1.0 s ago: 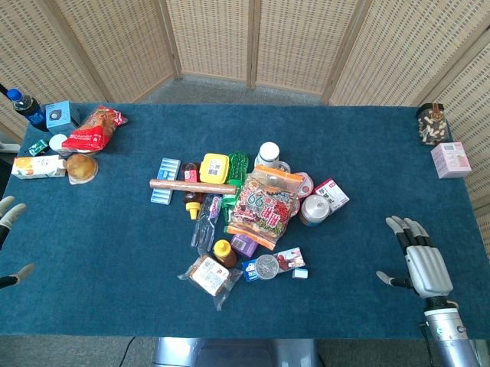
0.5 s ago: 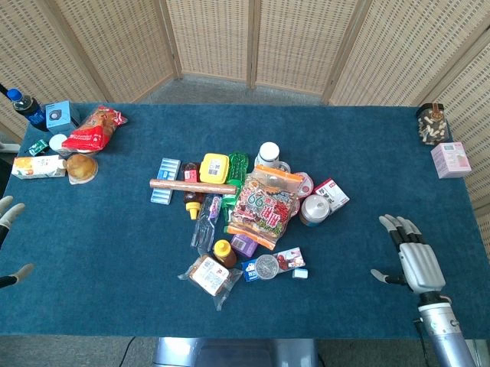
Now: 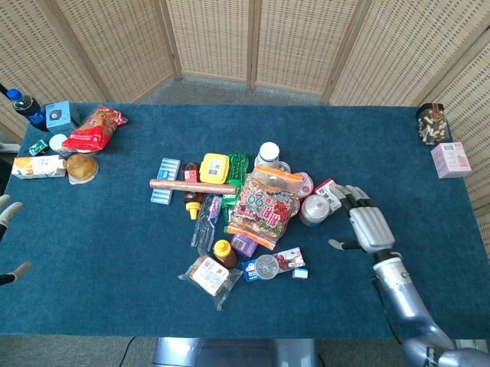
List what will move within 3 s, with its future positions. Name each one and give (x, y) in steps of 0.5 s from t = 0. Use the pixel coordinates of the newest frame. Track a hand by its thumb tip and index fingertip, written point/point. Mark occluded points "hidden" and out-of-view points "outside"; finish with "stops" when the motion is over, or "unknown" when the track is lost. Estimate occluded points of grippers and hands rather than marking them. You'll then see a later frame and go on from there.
orange-edged snack bag: (264, 206) (264, 206) (261, 206) (255, 208) (253, 213) (259, 206) (260, 193)
long copper-colored roll: (193, 187) (193, 187) (192, 187) (186, 187) (174, 188) (167, 188) (167, 188)
right robot hand: (328, 241)/(331, 189) (297, 232)/(296, 179) (277, 234)/(269, 183) (264, 238)/(253, 193) (261, 241)/(253, 206) (268, 233)/(262, 198) (268, 222)/(264, 184)

